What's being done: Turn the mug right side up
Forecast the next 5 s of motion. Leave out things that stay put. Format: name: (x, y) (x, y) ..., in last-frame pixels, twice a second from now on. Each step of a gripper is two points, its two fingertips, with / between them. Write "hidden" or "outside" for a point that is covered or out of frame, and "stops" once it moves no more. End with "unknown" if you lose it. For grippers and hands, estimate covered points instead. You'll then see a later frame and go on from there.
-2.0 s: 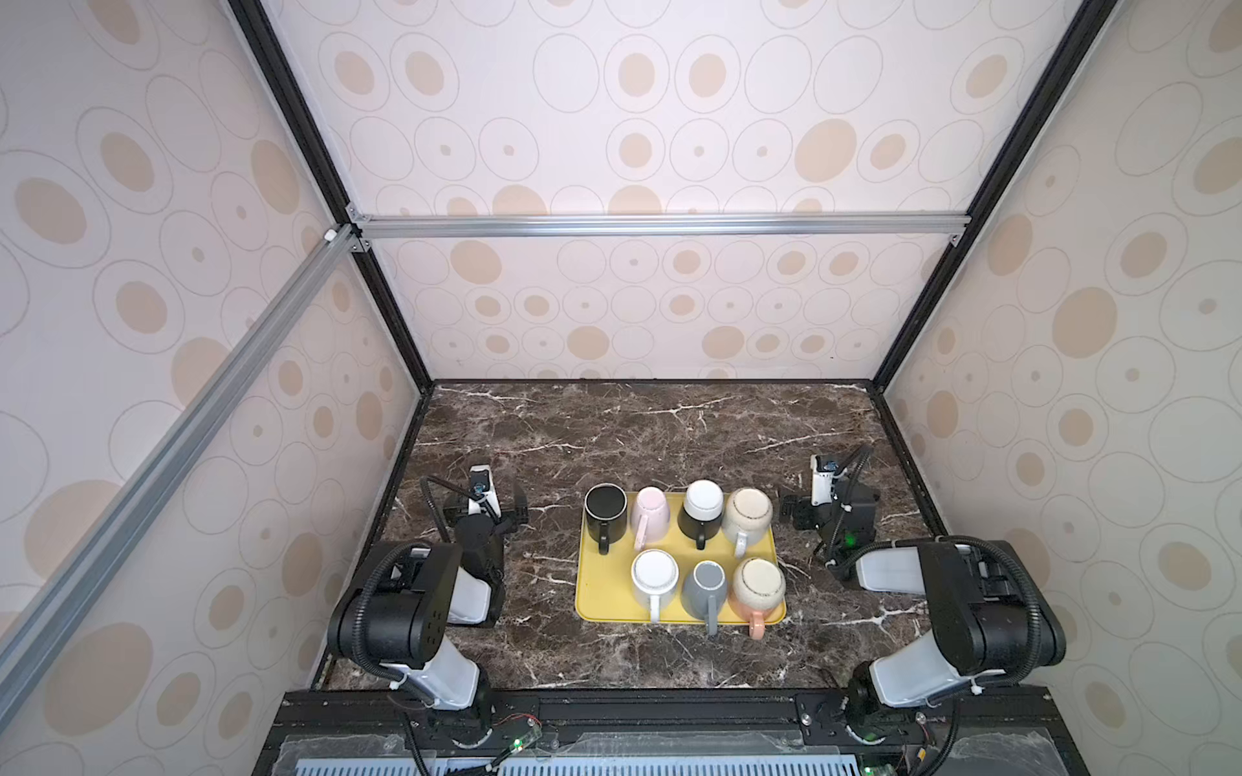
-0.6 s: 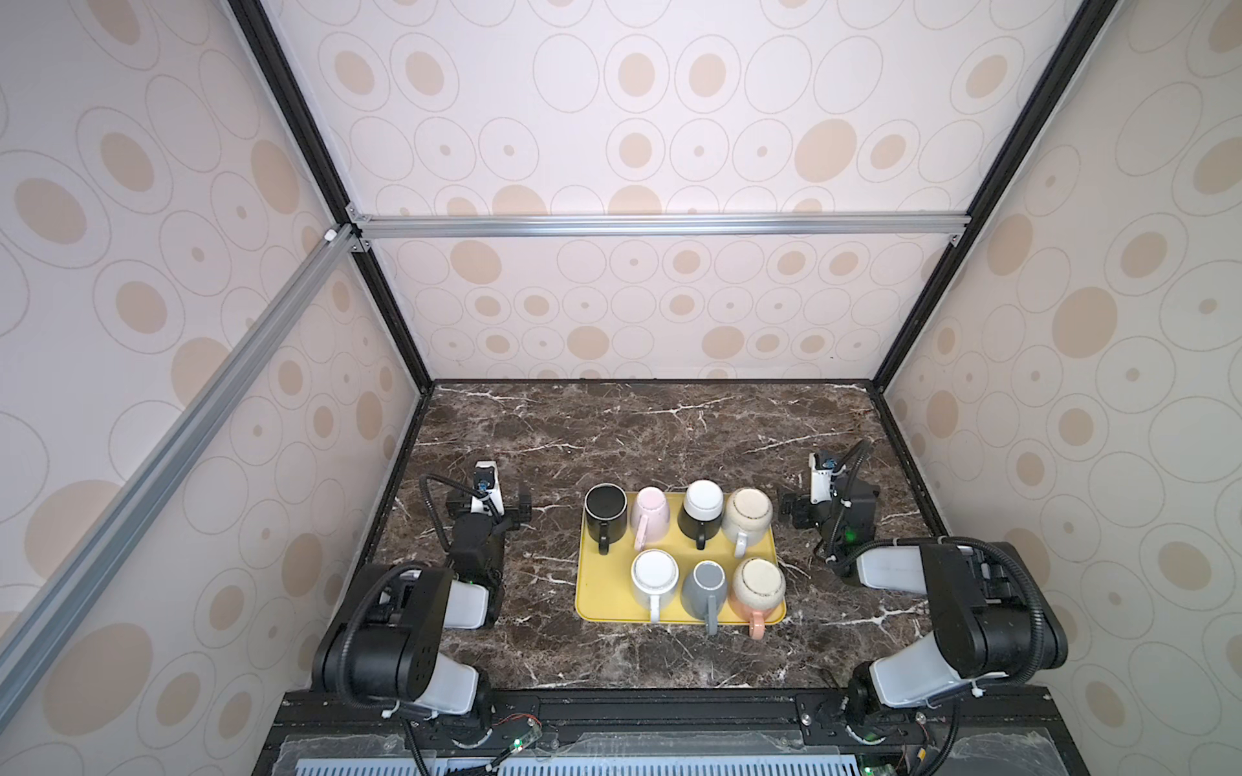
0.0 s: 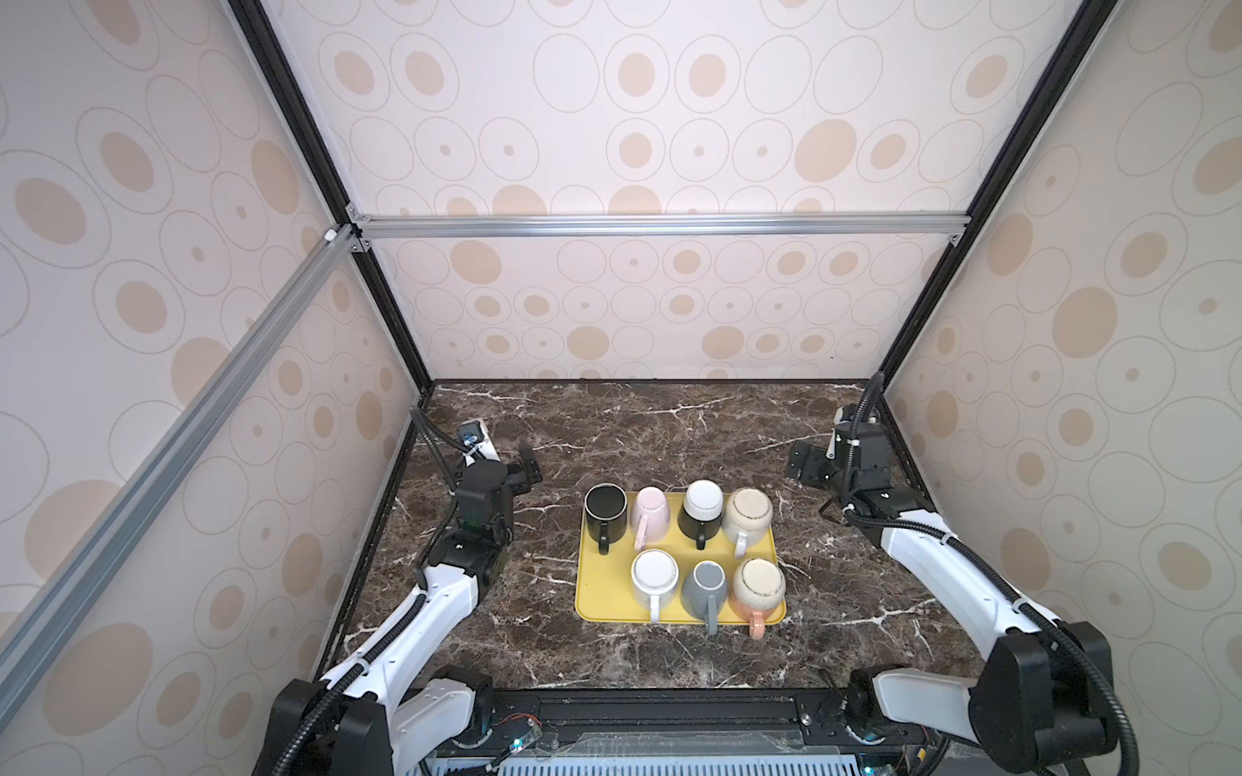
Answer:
black mug: (605, 514) (605, 514) (605, 514) (605, 514) (605, 514) (605, 514) (605, 514) (605, 514) (608, 453) (608, 395) (619, 369)
left gripper: (487, 448)/(530, 442) (555, 478)/(586, 479) (582, 512)/(613, 514) (592, 526)/(623, 530) (592, 533)/(619, 539) (594, 539)/(615, 543) (598, 541)/(607, 543) (598, 541)/(607, 543) (609, 480)/(619, 482) (609, 424)/(618, 428) (613, 400)/(619, 407)
right gripper: (790, 448)/(817, 442) (768, 464)/(792, 458) (759, 475)/(782, 469) (755, 483)/(778, 477) (757, 489)/(780, 483) (757, 491)/(780, 485) (759, 493)/(782, 487) (759, 493)/(782, 487) (734, 478)/(757, 471) (715, 429)/(735, 424) (700, 405)/(715, 398)

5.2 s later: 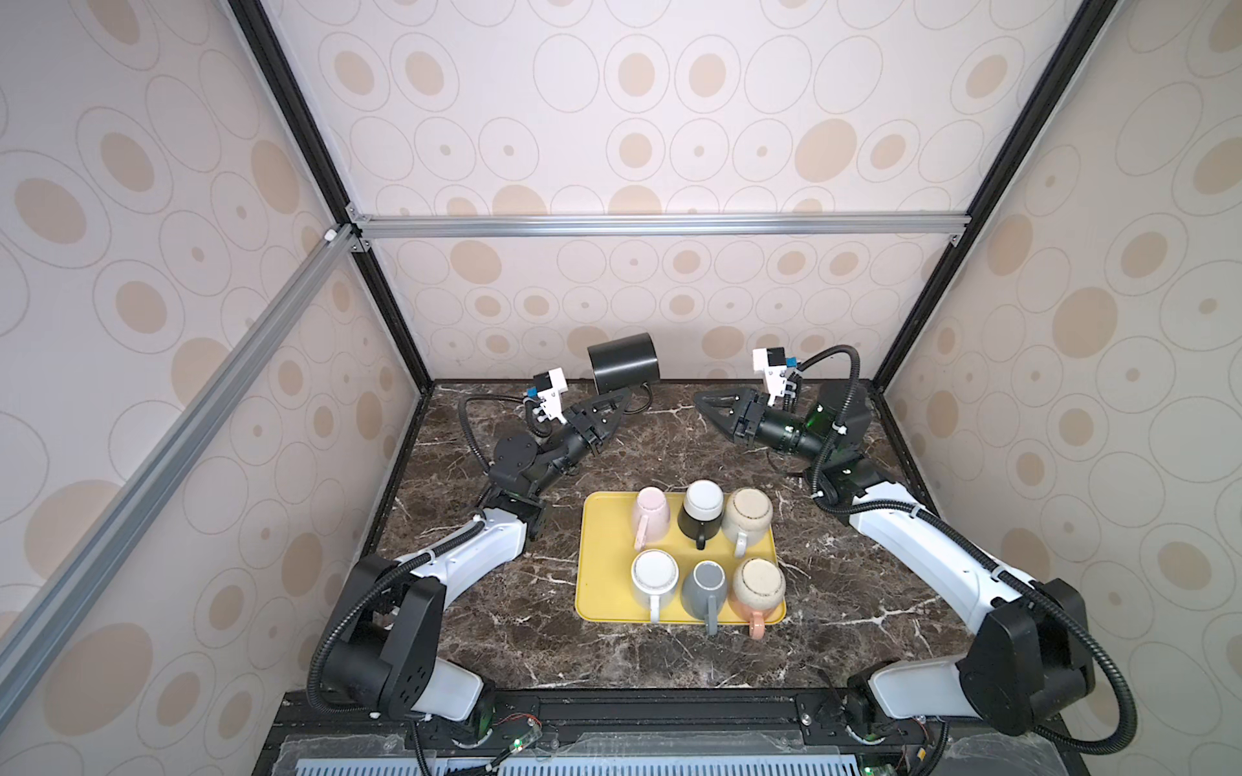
black mug: (625, 365) (644, 372) (655, 375) (656, 377) (716, 375) (767, 405) (797, 439) stops
left gripper: (615, 398)/(621, 405) (644, 400)/(649, 408) (656, 403)/(660, 411) (650, 400)/(666, 407) (601, 400)/(628, 397) (589, 424)/(617, 420) (595, 449)/(622, 447) (598, 452)/(627, 450) (604, 455)/(633, 453) (607, 458)/(636, 456) (602, 466)/(629, 466)
right gripper: (695, 404)/(708, 396) (675, 404)/(689, 397) (666, 405)/(678, 400) (670, 406)/(678, 402) (720, 405)/(728, 401) (766, 432)/(773, 429) (795, 461)/(802, 459) (797, 465)/(805, 463) (796, 466)/(808, 464) (792, 467)/(813, 466) (783, 458)/(808, 455)

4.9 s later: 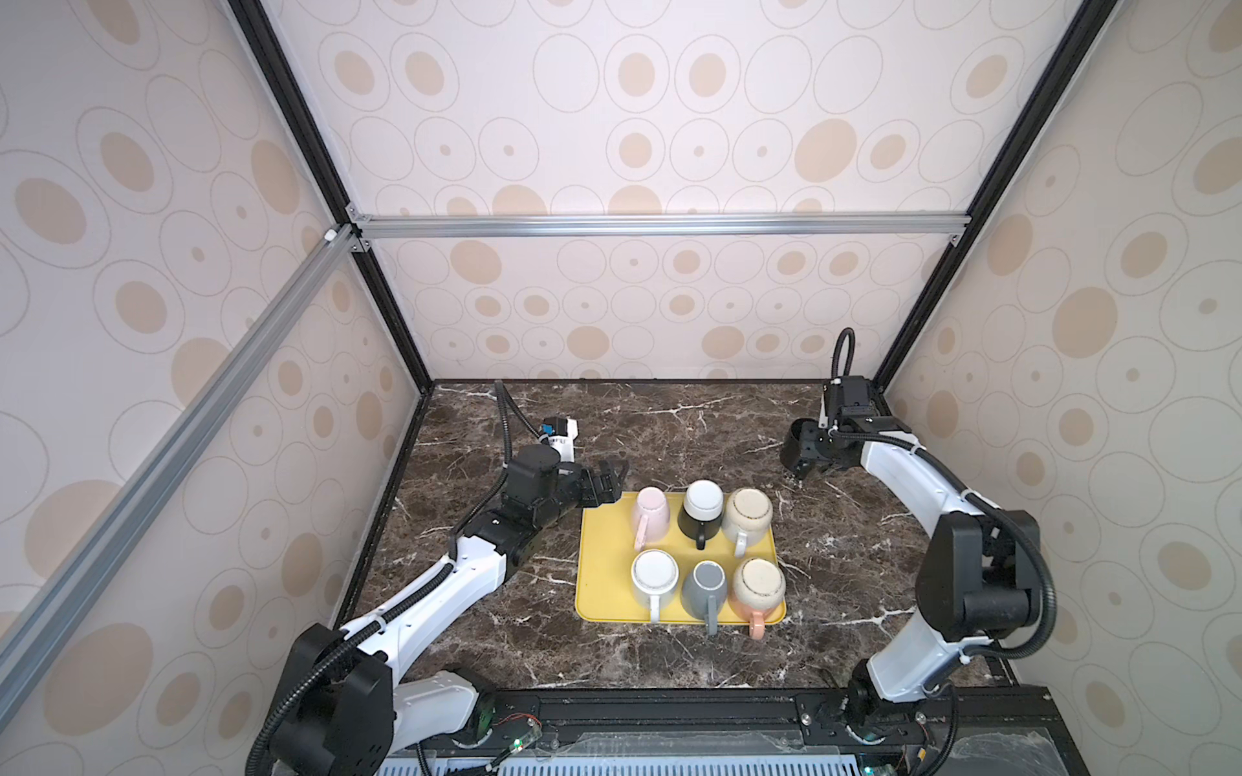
left gripper: (603, 464)/(631, 464) (596, 473)/(623, 473) (602, 495)/(633, 495) (613, 527)/(644, 529) (633, 572)/(664, 575) (641, 589)/(673, 593) (645, 596)/(677, 600) (646, 600)/(677, 604) (647, 604)/(675, 610) stops
right gripper: (790, 460)/(815, 458) (757, 450)/(782, 444) (722, 473)/(747, 468) (726, 475)/(751, 469) (726, 475)/(751, 469) (721, 478)/(747, 472) (716, 482)/(741, 476) stops

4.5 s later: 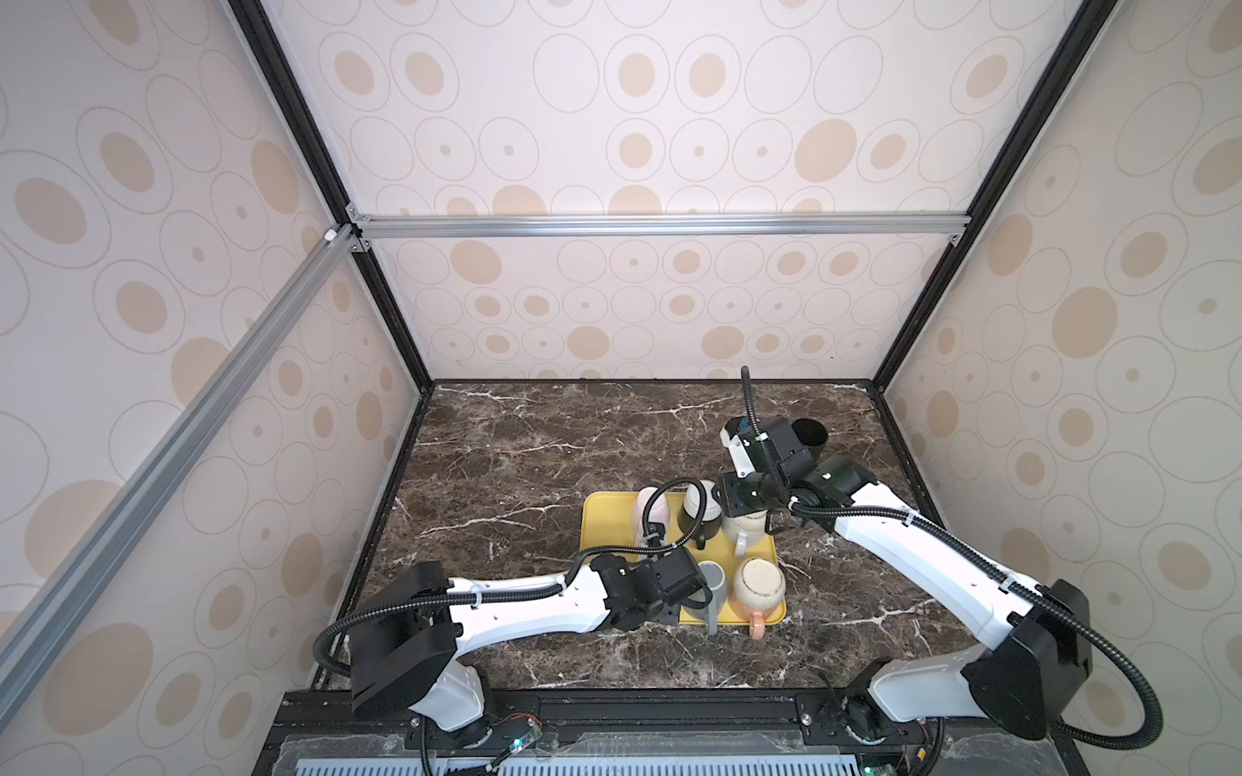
white mug with red interior: hidden hidden hidden hidden hidden (633, 497) (621, 405) (638, 361) (652, 347) (661, 348) (673, 351)
left gripper: (648, 607)/(673, 613) (654, 609)/(670, 614) (658, 611)/(668, 615) (657, 611)/(667, 615) (649, 598)/(659, 601) (639, 554)/(648, 556) (617, 448)/(627, 450) (635, 393)/(642, 400) (654, 375)/(659, 383) (660, 378)/(666, 386) (671, 381)/(677, 389)
right gripper: (712, 491)/(737, 485) (712, 491)/(737, 485) (712, 491)/(737, 485) (712, 491)/(737, 485) (711, 487)/(736, 481) (706, 474)/(731, 467) (714, 450)/(737, 442) (697, 419)/(717, 411) (686, 394)/(702, 386) (681, 383)/(696, 376) (679, 384)/(695, 376)

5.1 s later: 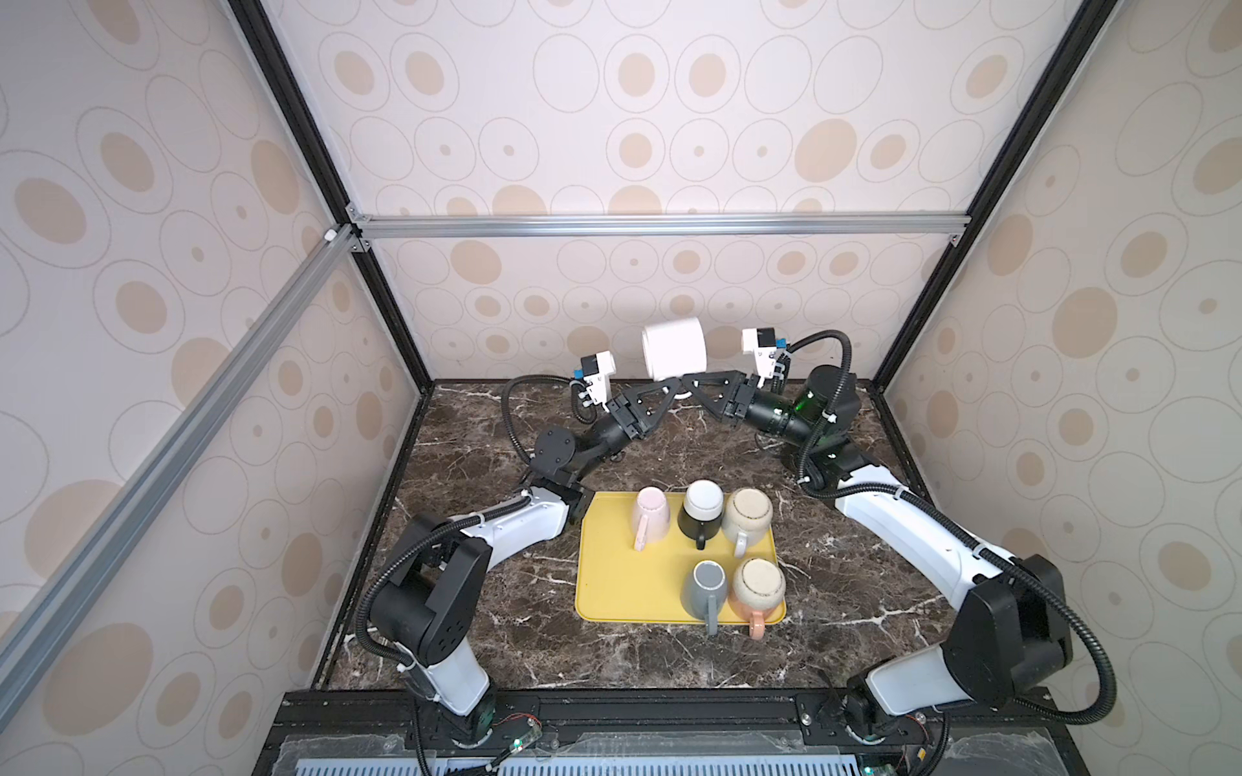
white mug with red interior: (675, 351) (674, 362) (673, 378) (692, 382) (728, 404) (740, 416) (747, 424) (750, 431) (753, 436) (760, 441) (765, 444)
left gripper: (673, 382)/(679, 390) (665, 388)/(681, 398) (627, 400)/(649, 406) (598, 410)/(625, 406) (588, 421)/(615, 416) (587, 426)/(615, 422) (589, 429)/(618, 425) stops
right gripper: (679, 384)/(695, 376) (683, 394)/(693, 387) (685, 405)/(693, 399) (701, 407)/(708, 402) (732, 424)/(740, 420) (744, 436)/(751, 433) (749, 445)/(757, 442) (752, 452)/(760, 450) (754, 457)/(762, 455) (759, 464)/(767, 462) (763, 468)/(770, 466)

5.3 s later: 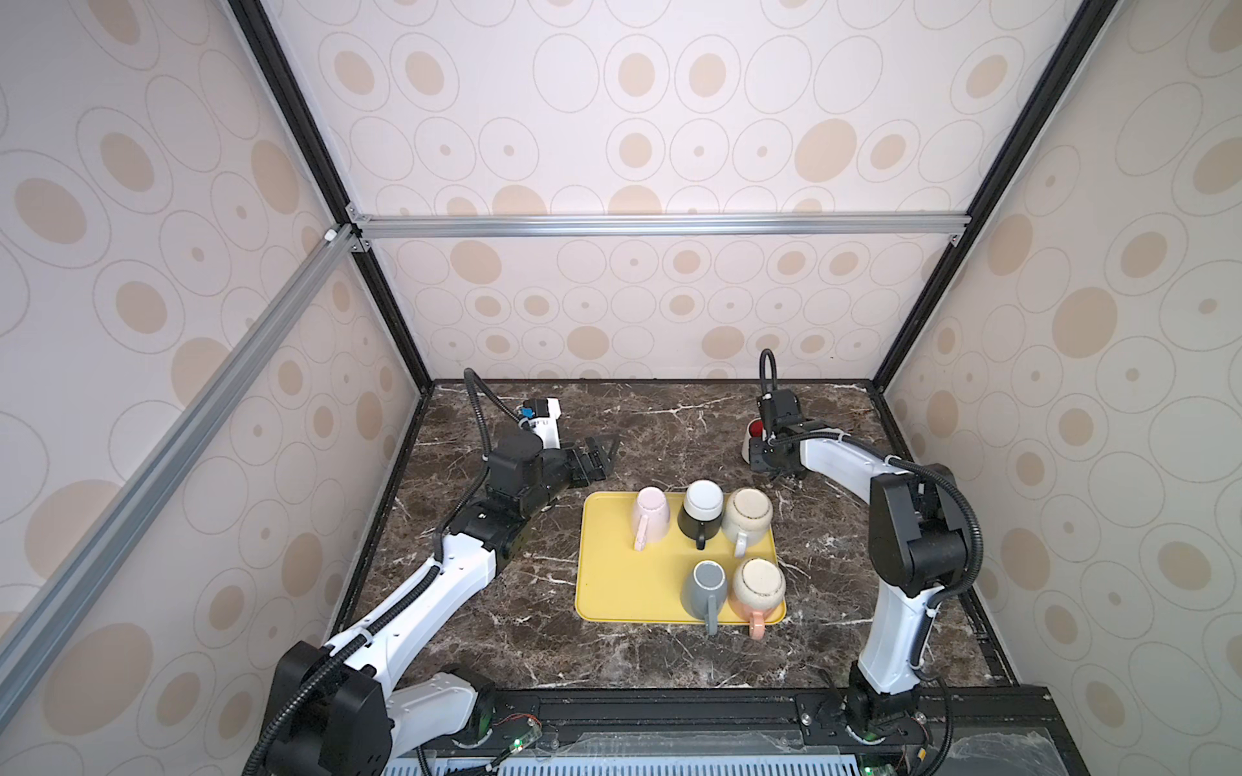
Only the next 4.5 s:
left gripper: (590, 438)/(619, 436) (592, 440)/(619, 440) (594, 462)/(623, 462) (604, 495)/(634, 497) (613, 508)/(642, 511) (624, 518)/(653, 523) (629, 534)/(657, 540) (631, 537)/(653, 543) stops
right gripper: (763, 468)/(770, 466) (755, 468)/(778, 466) (764, 453)/(789, 449) (721, 464)/(746, 457) (707, 468)/(732, 460) (706, 468)/(732, 460) (707, 468)/(732, 460) (709, 469)/(734, 462) stops

